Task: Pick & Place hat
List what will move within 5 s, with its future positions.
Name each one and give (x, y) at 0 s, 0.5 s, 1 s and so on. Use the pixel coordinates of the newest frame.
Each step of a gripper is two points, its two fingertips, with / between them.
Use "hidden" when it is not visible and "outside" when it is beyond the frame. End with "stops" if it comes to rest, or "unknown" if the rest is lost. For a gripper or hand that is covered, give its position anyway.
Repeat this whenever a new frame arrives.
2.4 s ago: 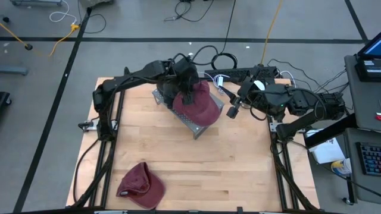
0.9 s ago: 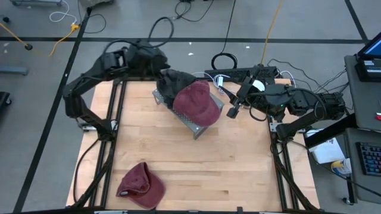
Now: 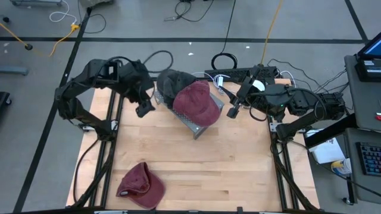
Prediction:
maroon baseball cap: (142, 186) (142, 186) (142, 186) (142, 186) (142, 186) (142, 186) (142, 186) (142, 185) (143, 182) (148, 174) (143, 169)
robot's left gripper: (151, 99)/(156, 109) (154, 122)/(150, 136) (148, 145)/(145, 159) (144, 169)/(140, 185) (143, 191)/(138, 207) (143, 199)/(138, 213) (140, 198)/(136, 211) (141, 196)/(138, 204) (140, 197)/(140, 197) (144, 189)/(144, 189) (144, 174)/(144, 174)
robot's right gripper: (220, 85)/(224, 78) (219, 85)/(224, 78) (220, 85)/(224, 78) (220, 85)/(224, 78) (220, 85)/(224, 78) (220, 85)/(224, 79) (220, 87)/(224, 80) (220, 87)/(224, 80) (220, 87)/(224, 80) (217, 99)/(221, 89) (218, 119)/(220, 103)

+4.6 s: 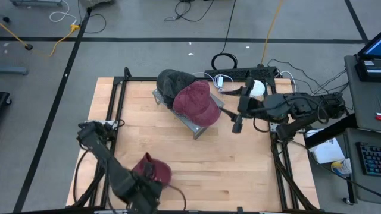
maroon baseball cap: (149, 172) (141, 168) (151, 158) (161, 150) (176, 151) (179, 150) (188, 144) (204, 127) (213, 103) (215, 84) (215, 81)
robot's left gripper: (145, 186)/(145, 186) (143, 171)/(143, 171) (149, 153)/(149, 153) (166, 140)/(166, 140) (182, 141)/(182, 141) (183, 140)/(183, 140) (185, 129)/(184, 131) (180, 102)/(180, 105) (165, 84)/(165, 88) (164, 81)/(164, 90) (184, 83)/(183, 99)
robot's right gripper: (217, 105)/(221, 93) (218, 119)/(220, 103) (216, 122)/(218, 107) (202, 135)/(202, 121) (203, 145)/(201, 132) (203, 142)/(202, 139) (209, 139)/(209, 139) (229, 127)/(229, 127) (243, 109)/(243, 109) (249, 94)/(249, 94) (250, 93)/(250, 93)

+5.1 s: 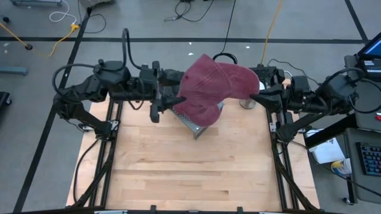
maroon baseball cap: (215, 81) (215, 81) (212, 85) (183, 103) (174, 107) (182, 109) (192, 110) (197, 107) (197, 103) stops
robot's left gripper: (185, 82)/(186, 98) (187, 93)/(186, 99) (184, 91)/(183, 93) (182, 93)/(181, 93) (176, 94)/(175, 94) (177, 96)/(176, 97) (194, 95)/(194, 95) (200, 94)/(200, 94) (203, 91)/(203, 92) (196, 86)/(197, 87) (188, 82)/(189, 84)
robot's right gripper: (250, 94)/(250, 94) (249, 95)/(249, 94) (248, 97)/(248, 95) (246, 113)/(246, 103) (246, 113)/(246, 103) (246, 112)/(246, 102) (246, 110)/(246, 100) (246, 110)/(246, 100) (246, 110)/(246, 100) (244, 111)/(244, 101) (238, 113)/(239, 103)

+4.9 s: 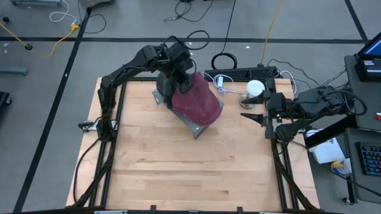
robot's left gripper: (188, 82)/(189, 83) (189, 88)/(190, 89) (187, 85)/(193, 92) (184, 72)/(192, 80) (198, 78)/(203, 87) (197, 86)/(202, 94) (197, 82)/(202, 90) (188, 76)/(192, 85) (172, 76)/(175, 86) (158, 85)/(161, 95) (148, 95)/(152, 103)
robot's right gripper: (240, 113)/(241, 103) (231, 115)/(232, 105) (231, 116)/(232, 105) (231, 116)/(232, 106) (231, 116)/(232, 106) (231, 116)/(232, 106) (231, 116)/(232, 106) (230, 112)/(232, 102) (214, 126)/(216, 116) (210, 141)/(211, 132) (212, 144)/(214, 136)

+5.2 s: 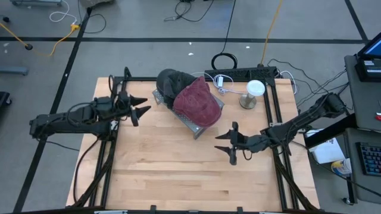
robot's left gripper: (148, 99)/(151, 106) (150, 104)/(152, 111) (151, 107)/(153, 114) (151, 107)/(153, 113) (151, 106)/(153, 113) (149, 105)/(151, 111) stops
robot's right gripper: (214, 146)/(215, 138) (220, 150)/(219, 143) (229, 148)/(228, 141) (232, 140)/(231, 133) (237, 135)/(236, 128) (239, 132)/(239, 125) stops

